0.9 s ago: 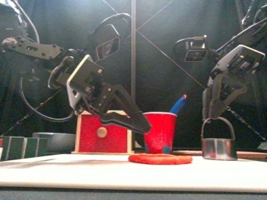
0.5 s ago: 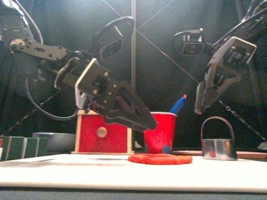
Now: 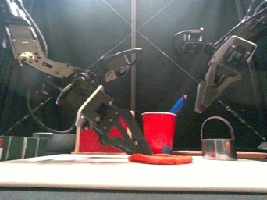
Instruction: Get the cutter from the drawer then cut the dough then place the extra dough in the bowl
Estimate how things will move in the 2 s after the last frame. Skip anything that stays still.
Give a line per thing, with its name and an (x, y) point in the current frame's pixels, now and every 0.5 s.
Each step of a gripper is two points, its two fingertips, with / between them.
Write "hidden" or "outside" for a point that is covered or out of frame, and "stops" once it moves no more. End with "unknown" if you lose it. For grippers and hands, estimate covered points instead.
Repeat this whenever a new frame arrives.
orange dough ring: (160, 159) (160, 159) (135, 130) (111, 102) (86, 73)
left gripper: (150, 156)/(141, 156) (149, 157)/(144, 157) (127, 125)/(124, 125) (105, 94)/(104, 93) (83, 62)/(84, 61)
right gripper: (200, 112)/(196, 111) (200, 113)/(197, 112) (198, 112)/(195, 111) (196, 112)/(193, 111) (194, 111)/(191, 110)

